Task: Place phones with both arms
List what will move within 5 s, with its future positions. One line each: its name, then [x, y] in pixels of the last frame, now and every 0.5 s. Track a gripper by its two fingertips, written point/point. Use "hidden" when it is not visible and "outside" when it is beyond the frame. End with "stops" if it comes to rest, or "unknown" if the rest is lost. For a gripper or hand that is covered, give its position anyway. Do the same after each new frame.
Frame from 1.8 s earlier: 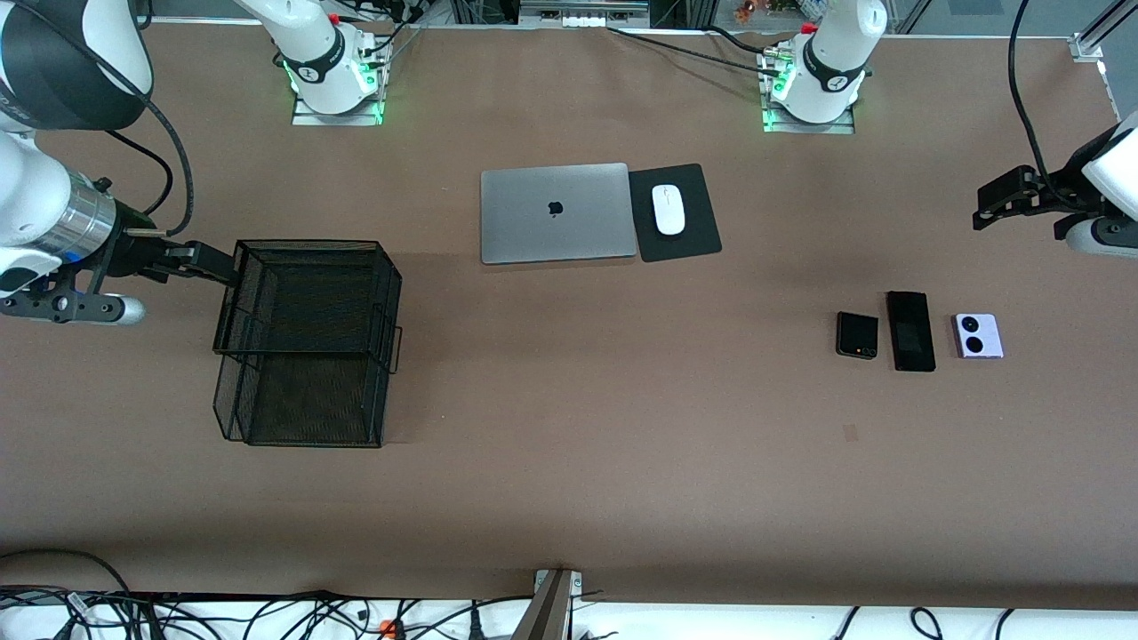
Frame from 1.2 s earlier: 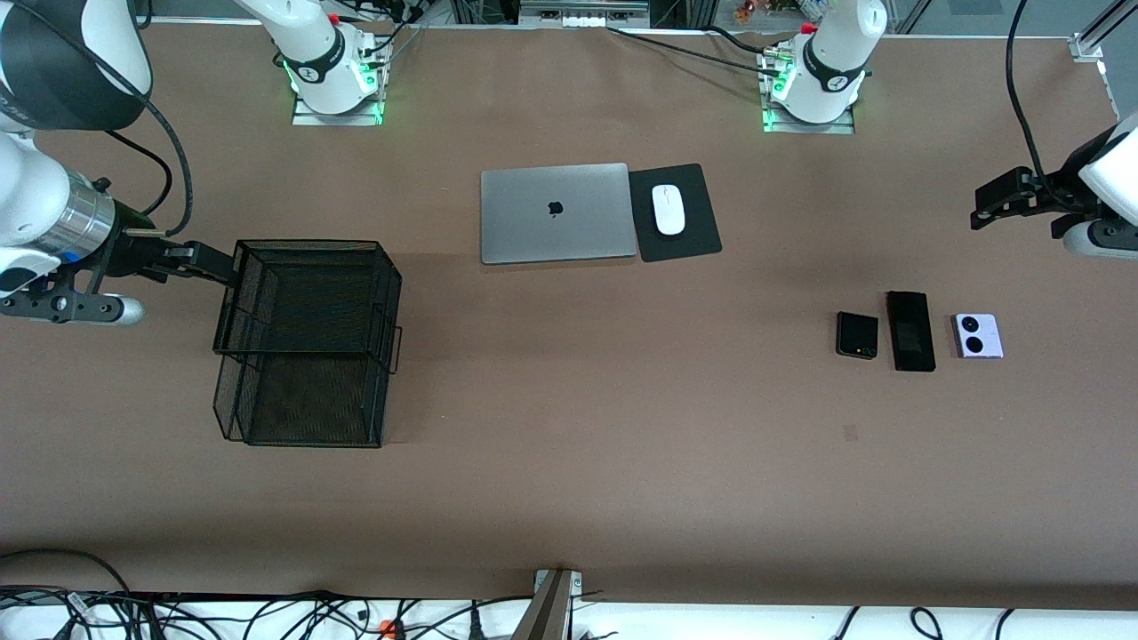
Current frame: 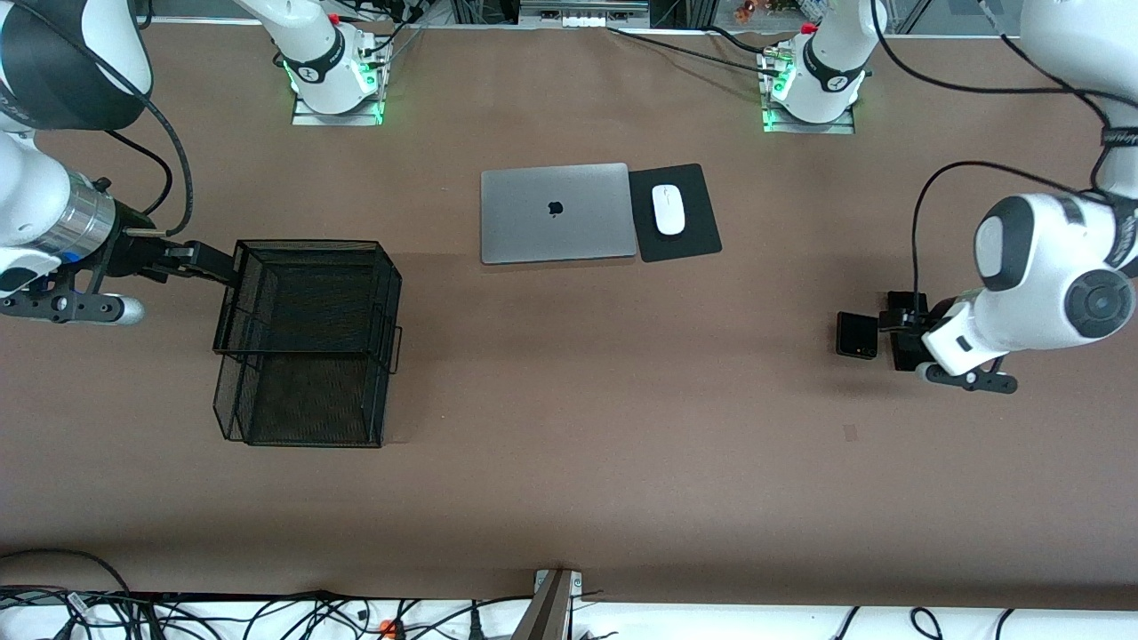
small black folded phone: [857, 334] [857, 334] [857, 334] [857, 334] [857, 334] [857, 334] [836, 341] [766, 348] hidden hidden hidden
robot's left gripper: [883, 326]/[936, 334] [855, 334]/[903, 343] [839, 328]/[884, 337] [832, 327]/[876, 336] [829, 329]/[873, 338] [833, 330]/[869, 338] [819, 336]/[857, 342] [743, 346]/[783, 349] [651, 348]/[690, 349] [569, 343]/[608, 341] [547, 356]/[585, 352]

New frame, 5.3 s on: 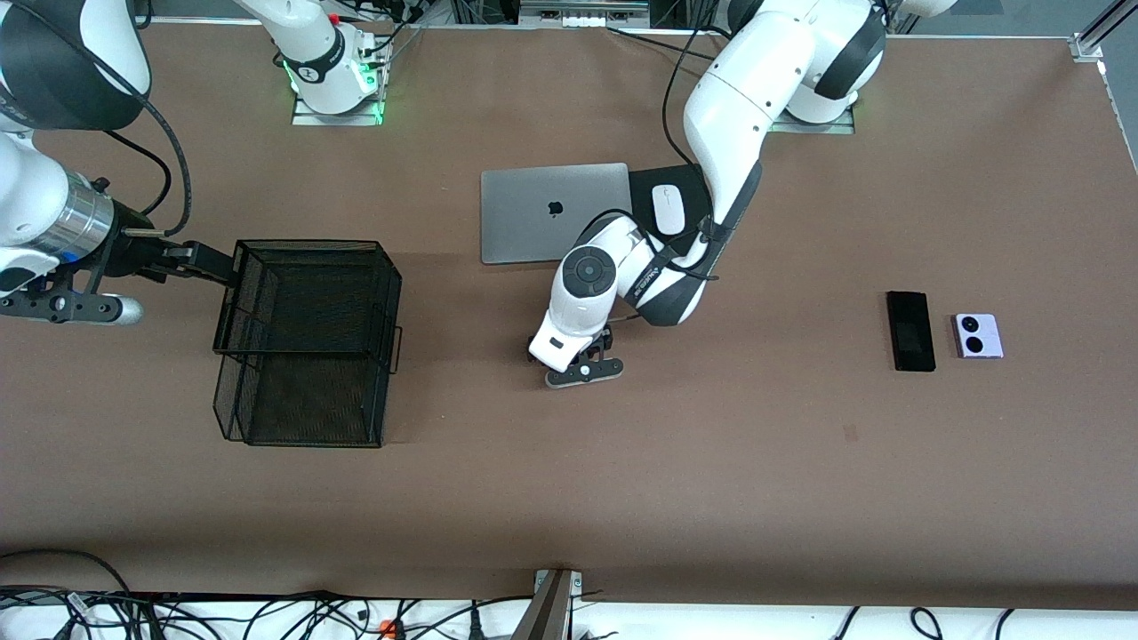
robot's left gripper: [543, 359]/[585, 352] [559, 359]/[605, 349] [654, 356]/[705, 354] [786, 358]/[841, 367] [875, 349]/[931, 361] [962, 347]/[1017, 360] [980, 344]/[1032, 351] [969, 338]/[1016, 340] [963, 338]/[1009, 339] stops
robot's right gripper: [167, 277]/[231, 282] [168, 277]/[231, 282] [217, 286]/[280, 289] [415, 311]/[473, 314] [529, 344]/[578, 340] [546, 360]/[592, 350] [544, 363]/[590, 352] [543, 362]/[587, 351] [546, 365]/[583, 356] [476, 377]/[519, 374] [306, 336]/[360, 338]

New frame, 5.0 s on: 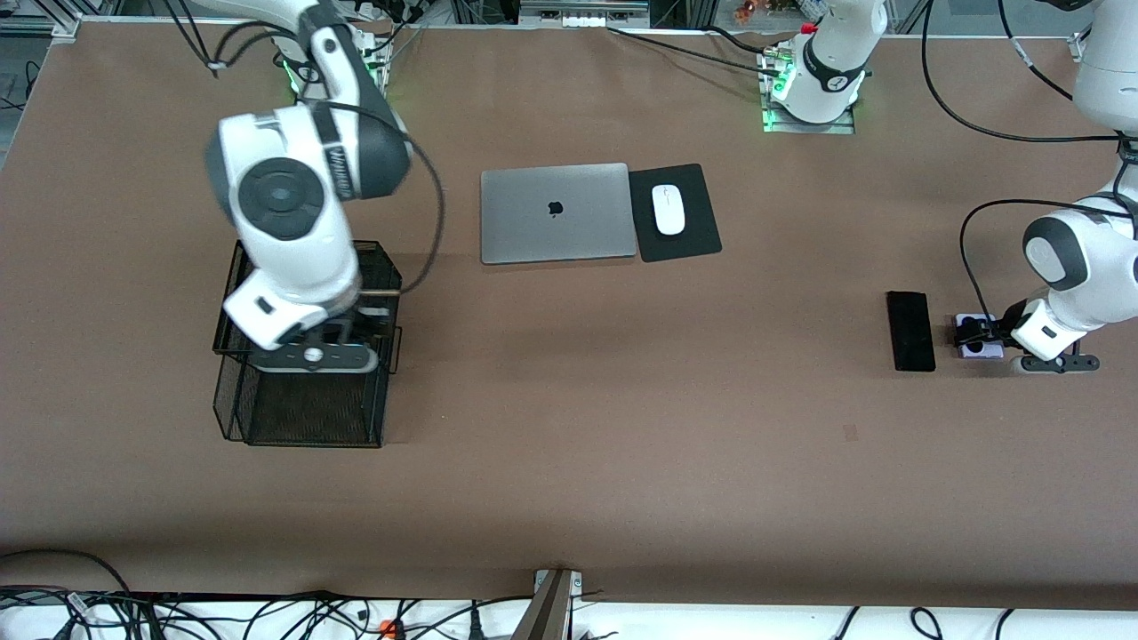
lavender folded phone: [978, 336] [978, 336] [976, 338] [937, 346] [887, 348] [820, 347] hidden hidden hidden hidden hidden
robot's left gripper: [958, 342]/[1003, 342] [958, 345]/[997, 344] [955, 347]/[992, 345] [913, 355]/[951, 351] [865, 362]/[906, 353] [768, 352]/[811, 352] [666, 346]/[709, 348] [595, 347]/[636, 347] [572, 363]/[612, 362] [564, 362]/[610, 359] [611, 365]/[659, 364]
robot's right gripper: [315, 339]/[369, 341] [242, 291]/[291, 296] [239, 282]/[283, 287] [251, 293]/[294, 298] [239, 296]/[291, 303] [219, 292]/[273, 301] [212, 288]/[269, 300] [242, 307]/[297, 319] [245, 308]/[300, 319] [246, 308]/[301, 319] [266, 306]/[322, 314]

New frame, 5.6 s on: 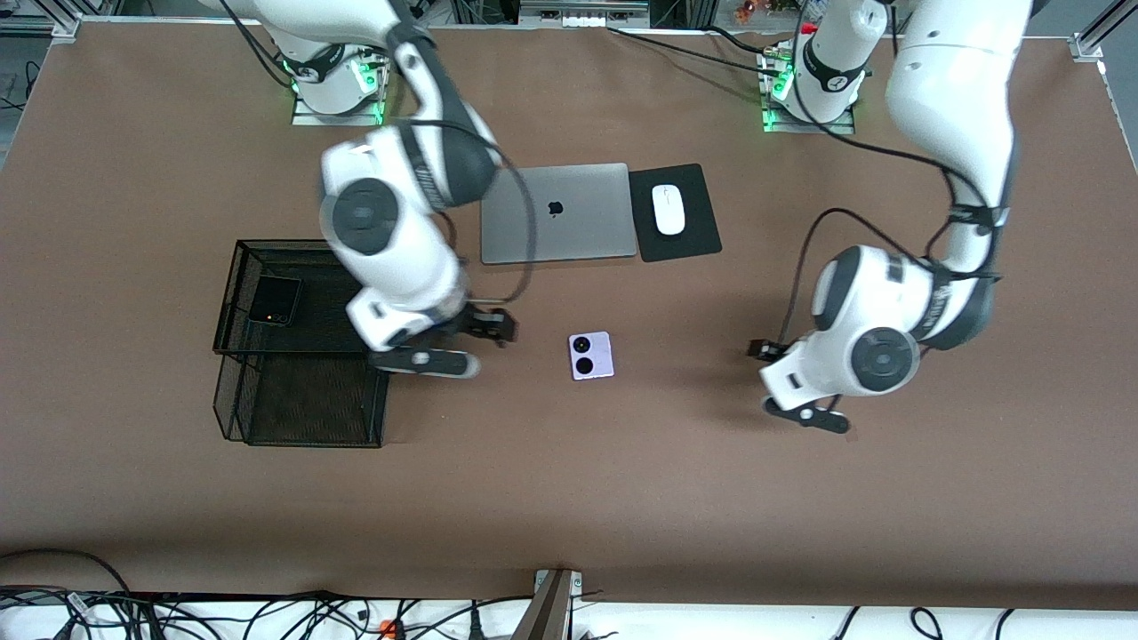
lavender folded phone: [592, 356] [592, 356] [592, 356] [592, 356] [592, 356] [592, 356] [556, 354] [462, 351] [380, 351] [339, 361] [298, 372]
robot's left gripper: [757, 354]/[807, 367] [855, 337]/[900, 361] [890, 333]/[934, 350] [878, 329]/[922, 343] [891, 333]/[936, 348] [888, 333]/[932, 347] [876, 331]/[920, 345] stops
robot's right gripper: [440, 336]/[496, 342] [542, 359]/[592, 359] [565, 359]/[612, 356] [565, 363]/[612, 359] [567, 362]/[612, 357] [569, 362]/[612, 356] [560, 363]/[600, 359] [479, 359]/[527, 361] [323, 327]/[378, 328] [274, 334]/[323, 336] [237, 366]/[286, 367]

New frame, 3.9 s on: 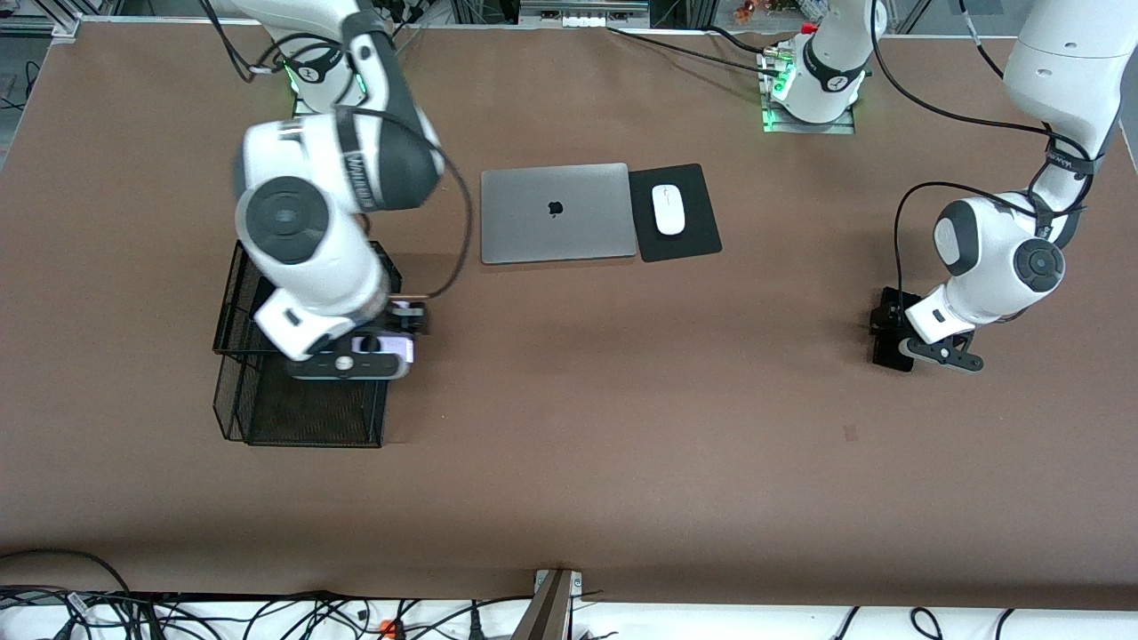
lavender folded phone: [389, 348] [348, 359] [307, 369] [278, 378] [283, 382] stops
long black smartphone: [896, 329] [896, 329] [896, 329] [881, 331] [823, 337] [765, 344] [691, 345] [628, 355] [603, 355] [589, 352] [581, 350]
robot's left gripper: [874, 331]/[919, 344] [872, 332]/[916, 345] [877, 334]/[914, 345] [876, 335]/[913, 345] [836, 347]/[873, 355] [747, 353]/[786, 360] [660, 353]/[699, 355] [608, 368]/[646, 365] [566, 354]/[604, 353] [562, 358]/[599, 356] [563, 363]/[610, 358]
robot's right gripper: [350, 333]/[404, 334] [284, 321]/[334, 325] [242, 360]/[291, 360] [261, 382]/[306, 383] [259, 388]/[302, 390] [257, 391]/[306, 393] [255, 390]/[304, 390] [235, 379]/[288, 378] stops

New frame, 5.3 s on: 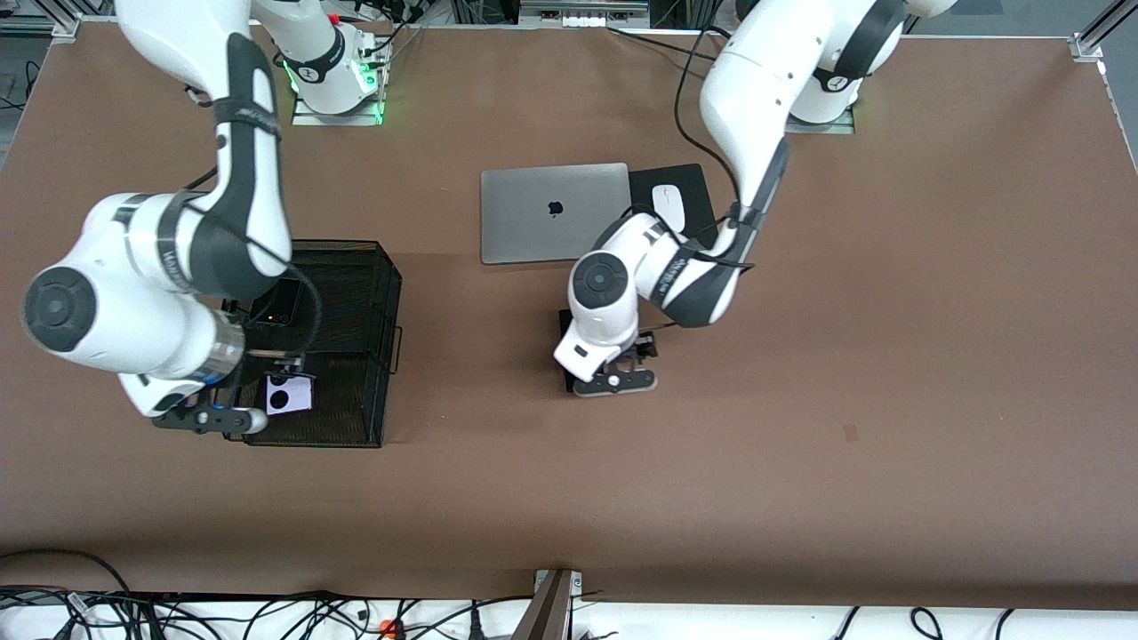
long black smartphone: [581, 350] [581, 350] [581, 350] [581, 350] [581, 350] [581, 350] [581, 350] [581, 350] [561, 352] [459, 362] [349, 332]
robot's left gripper: [589, 363]/[637, 358] [687, 364]/[741, 361] [850, 345]/[916, 347] [956, 290]/[1029, 298] [975, 226]/[1053, 235] [972, 214]/[1049, 223] [972, 204]/[1049, 214] [970, 199]/[1047, 208] stops
robot's right gripper: [270, 369]/[325, 373] [416, 352]/[471, 355] [519, 345]/[570, 343] [545, 351]/[592, 345] [560, 350]/[605, 342] [560, 353]/[605, 344] [560, 353]/[605, 344] [566, 354]/[603, 344] [544, 354]/[582, 347] [422, 360]/[472, 360] [274, 336]/[325, 340]

